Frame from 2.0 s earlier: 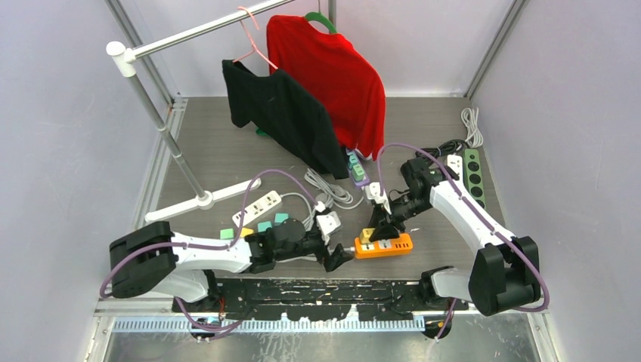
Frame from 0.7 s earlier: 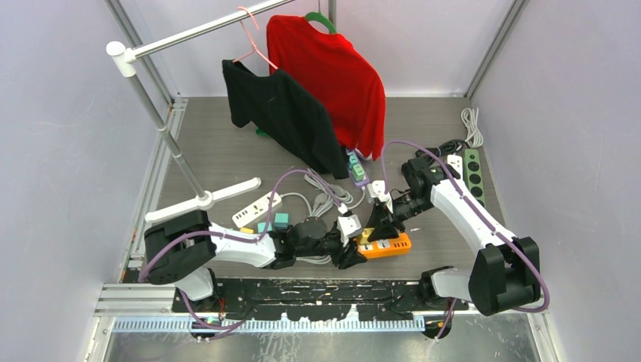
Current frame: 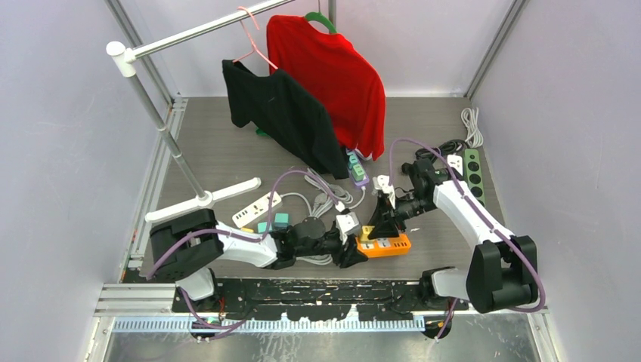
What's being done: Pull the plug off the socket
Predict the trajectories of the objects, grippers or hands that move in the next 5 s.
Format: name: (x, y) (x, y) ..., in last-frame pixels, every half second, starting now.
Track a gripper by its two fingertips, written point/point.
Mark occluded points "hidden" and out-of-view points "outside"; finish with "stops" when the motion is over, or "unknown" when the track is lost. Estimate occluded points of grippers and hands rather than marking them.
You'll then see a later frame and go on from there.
yellow plug: (368, 234) (373, 222) (372, 216) (372, 210) (372, 204) hidden hidden hidden hidden hidden hidden
robot's left gripper: (361, 242)/(366, 255) (354, 247)/(361, 259) (345, 232)/(359, 254) (336, 211)/(359, 232) (339, 199)/(367, 209) (350, 199)/(375, 217) (357, 201)/(372, 212) (360, 202)/(373, 211) (359, 202)/(374, 211) (359, 207)/(370, 214) (317, 219)/(329, 224)
robot's right gripper: (368, 236)/(366, 228) (373, 224)/(373, 217) (376, 213)/(379, 208) (371, 202)/(373, 203) (370, 200)/(372, 203) (370, 200)/(371, 203) (370, 200)/(371, 203) (370, 199)/(371, 202) (370, 199)/(371, 202) (370, 198)/(373, 204) (373, 203)/(377, 206)

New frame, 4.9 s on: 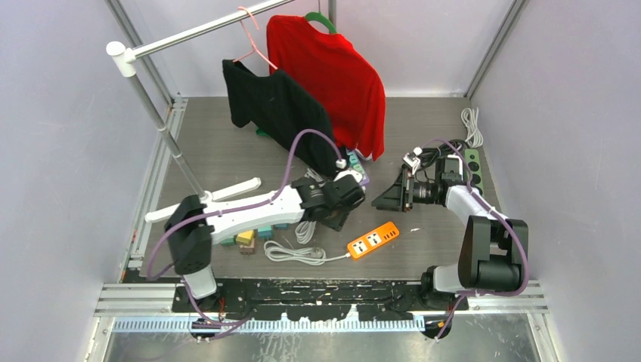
robot's left gripper: (327, 217)/(338, 224) (278, 223)/(290, 227) (268, 218)/(280, 222) (267, 214)/(278, 218) (267, 213)/(280, 217) (264, 212)/(287, 218) (283, 210)/(310, 215) (302, 207)/(326, 214) (287, 205)/(310, 214) (282, 204)/(305, 211) (277, 206)/(300, 210)
robot's right gripper: (372, 203)/(376, 206) (374, 203)/(379, 206) (375, 203)/(380, 206) (375, 202)/(381, 206) (376, 202)/(381, 206) (376, 202)/(381, 206) (376, 202)/(381, 207) (380, 203)/(385, 194) (366, 240)/(363, 213) (364, 250)/(358, 222) (366, 260)/(359, 232)

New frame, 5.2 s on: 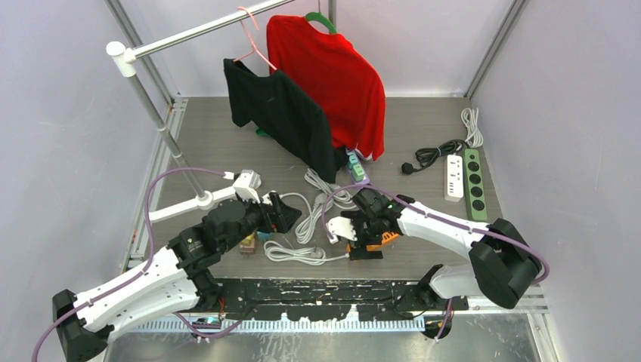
orange power strip: (374, 240) (376, 241) (410, 225) (454, 195) (451, 167) (438, 165) (438, 175) (438, 180) stops
robot's right gripper: (364, 257)/(357, 229) (364, 253)/(360, 236) (396, 229)/(400, 215) (436, 187)/(450, 182) (441, 151)/(457, 154) (433, 148)/(447, 154) (429, 156)/(447, 162) (436, 140)/(456, 147) (404, 155)/(418, 158) (376, 177)/(388, 174) (364, 185)/(381, 174)

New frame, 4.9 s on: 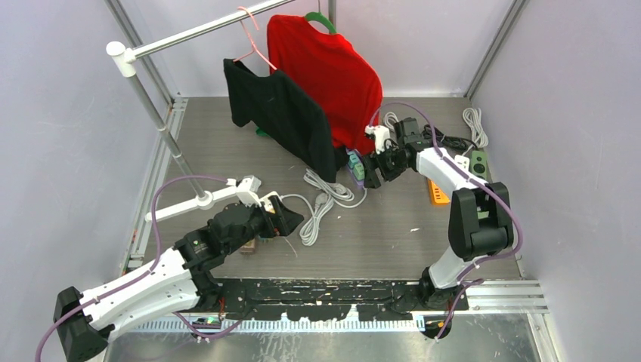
purple power strip: (356, 167) (356, 167) (356, 167) (359, 167) (382, 170) (411, 180) (393, 200) (357, 229) (347, 246) stops
teal plug: (354, 160) hidden hidden hidden hidden (414, 173) (399, 195) (360, 225) (346, 244) stops
green plug: (359, 171) hidden hidden hidden hidden hidden (413, 197) (383, 207) hidden hidden (368, 245)
robot's left gripper: (281, 216)/(302, 215) (280, 219)/(301, 218) (279, 220)/(300, 218) (279, 220)/(300, 218) (278, 219)/(300, 217) (282, 217)/(303, 217) (285, 214)/(306, 215) (287, 213)/(308, 216) (292, 217)/(311, 221) (296, 218)/(314, 222) (293, 212)/(311, 218)
robot's right gripper: (365, 186)/(381, 175) (355, 185)/(373, 176) (354, 182)/(372, 175) (356, 180)/(369, 174) (383, 176)/(396, 171) (425, 191)/(435, 183) (417, 205)/(415, 189) (375, 237)/(363, 223) (364, 245)/(359, 230) (371, 255)/(366, 233) (378, 243)/(368, 215)

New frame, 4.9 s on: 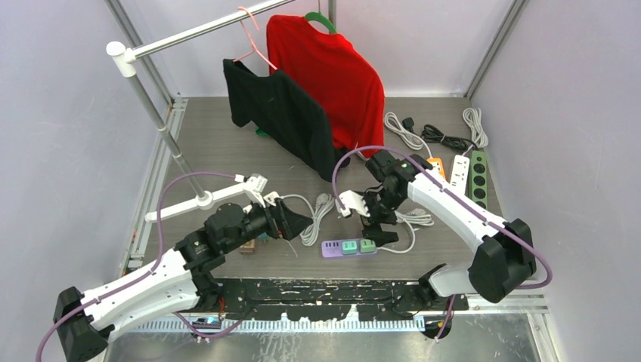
robot's left gripper: (294, 213)/(311, 218) (288, 206)/(306, 213) (287, 211)/(305, 222) (306, 225)/(320, 249) (317, 234)/(328, 259) (322, 237)/(333, 264) (333, 236)/(343, 264) (334, 239)/(344, 264) (337, 247)/(342, 261) stops
robot's right gripper: (377, 245)/(368, 218) (365, 218)/(359, 186) (361, 231)/(351, 204) (369, 248)/(352, 221) (350, 256)/(344, 233) (351, 250)/(349, 241) (356, 252)/(353, 243) (358, 255)/(354, 246) (355, 254)/(352, 244) (356, 253)/(353, 244) (353, 248)/(351, 239)

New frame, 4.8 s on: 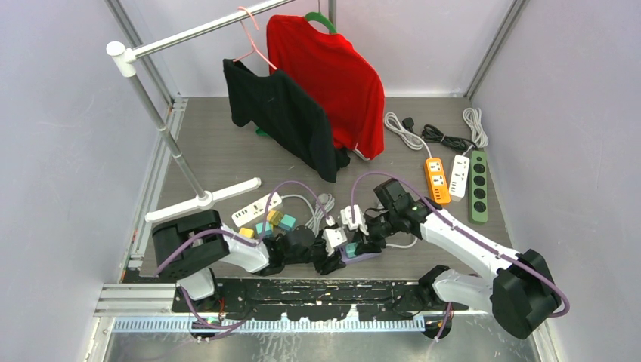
teal plug: (353, 250) (357, 251) (356, 246) (358, 230) (375, 202) (402, 175) (414, 170) (416, 175) stops
robot's left gripper: (340, 250)/(345, 264) (340, 250)/(346, 264) (341, 249)/(346, 262) (342, 251)/(347, 264) (334, 243)/(346, 265) (326, 233)/(342, 257) (305, 225)/(326, 240) (307, 229)/(329, 242) (319, 227)/(339, 241) (333, 227)/(353, 244) (337, 231)/(354, 256)
robot's right gripper: (353, 253)/(351, 243) (358, 256)/(355, 246) (356, 247)/(355, 238) (355, 236)/(354, 226) (374, 205)/(378, 198) (403, 173)/(410, 173) (416, 171)/(422, 175) (414, 176)/(425, 182) (414, 178)/(424, 179) (399, 210)/(405, 200) (383, 248)/(378, 221)

